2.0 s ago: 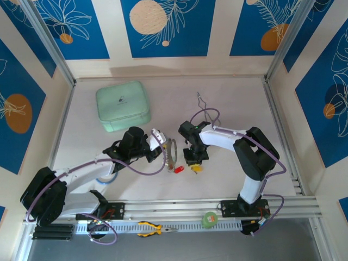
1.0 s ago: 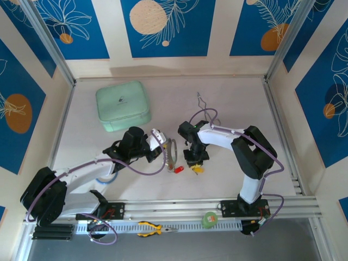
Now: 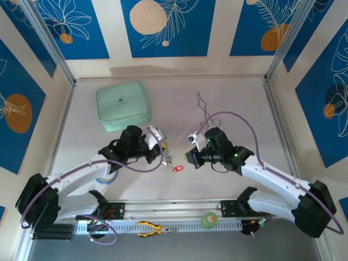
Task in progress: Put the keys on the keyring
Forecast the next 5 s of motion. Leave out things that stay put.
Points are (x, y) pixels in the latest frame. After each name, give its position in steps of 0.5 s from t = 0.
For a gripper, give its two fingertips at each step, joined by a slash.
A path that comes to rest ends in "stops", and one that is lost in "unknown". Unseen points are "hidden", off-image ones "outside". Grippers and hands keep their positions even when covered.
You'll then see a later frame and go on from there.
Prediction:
key with yellow tag: (186, 159) hidden (199, 164) (199, 166) (193, 161) (182, 157) (176, 158) (172, 156) (171, 155) stops
robot's right gripper: (186, 155)/(186, 155) (192, 151)/(192, 151) (196, 161)/(196, 161) (196, 163)/(198, 163) (196, 162)/(196, 162) (183, 153)/(184, 153) (174, 156)/(174, 156) (173, 153)/(173, 153) stops

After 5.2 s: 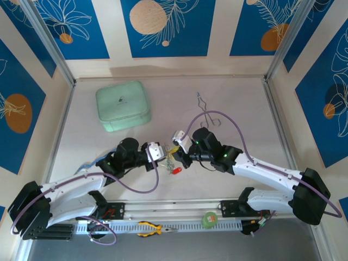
key with yellow tag: (169, 154) (171, 153) (174, 152) (176, 147) (175, 148) (173, 148) (173, 148) (173, 149) (173, 150) (172, 151) hidden
robot's right gripper: (172, 152)/(172, 151) (173, 151)/(174, 151) (175, 149)/(175, 149) (177, 145)/(177, 145) (175, 149)/(175, 149) (172, 149)/(172, 149) (173, 148)/(173, 148) (173, 150)/(173, 150) (173, 151)/(173, 151) (172, 154)/(172, 153) (173, 150)/(173, 150)

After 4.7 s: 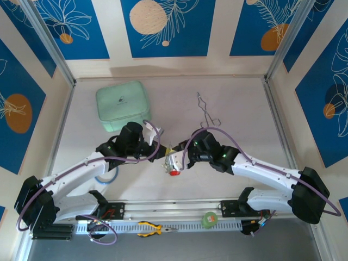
robot's right gripper: (172, 152)/(172, 152) (175, 148)/(175, 148) (175, 146)/(175, 146) (174, 147)/(174, 147) (174, 148)/(174, 147) (173, 150)/(173, 149) (175, 150)/(175, 150) (178, 147)/(178, 147) stops

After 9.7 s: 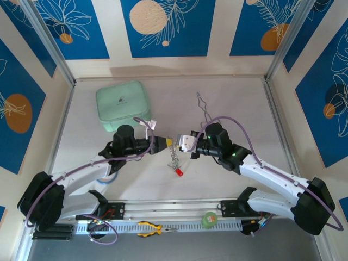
large metal keyring: (174, 153) (174, 153) (175, 153) (173, 153) (173, 152) (173, 153) (170, 152) stops
key with red tag: (178, 171) (179, 172) (179, 172) (178, 172) (178, 171) (178, 172) (171, 170) (166, 170) (165, 169) (168, 169) (168, 171)
key with yellow tag: (178, 147) hidden hidden hidden (176, 145) (175, 146) (174, 148) (174, 150) (179, 151) (186, 158) (187, 161)
robot's right gripper: (177, 142)/(177, 141) (176, 142)/(176, 142) (175, 141)/(175, 141) (175, 143)/(175, 142) (175, 142)/(175, 141) (176, 143)/(176, 143) (171, 146)/(171, 146) (178, 143)/(178, 143) (180, 144)/(180, 144) (187, 153)/(187, 153) (189, 157)/(193, 157)

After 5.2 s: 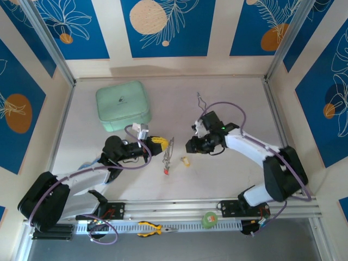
large metal keyring: (169, 153) (169, 154) (169, 154) (168, 154) (168, 154) (168, 154) (168, 155) (165, 154) (162, 152) stops
key with red tag: (166, 171) (167, 172) (168, 172) (168, 172) (168, 172) (168, 172) (169, 173) (167, 172) (164, 169) stops
robot's left gripper: (167, 142)/(167, 142) (168, 142)/(168, 142) (167, 142)/(167, 142) (167, 142)/(167, 142) (167, 142)/(167, 142) (168, 142)/(168, 142) (167, 142)/(167, 142) (167, 142)/(167, 142) (162, 137)/(162, 137) (157, 134)/(157, 134) (159, 136)/(159, 136)
robot's right gripper: (188, 151)/(193, 151) (177, 143)/(179, 144) (173, 143)/(174, 144) (171, 143)/(172, 144) (170, 142)/(171, 143) (170, 141)/(170, 142) (170, 140)/(172, 142) (170, 138)/(172, 140) (182, 135)/(186, 135) (175, 160)/(177, 154) (168, 161)/(169, 154)

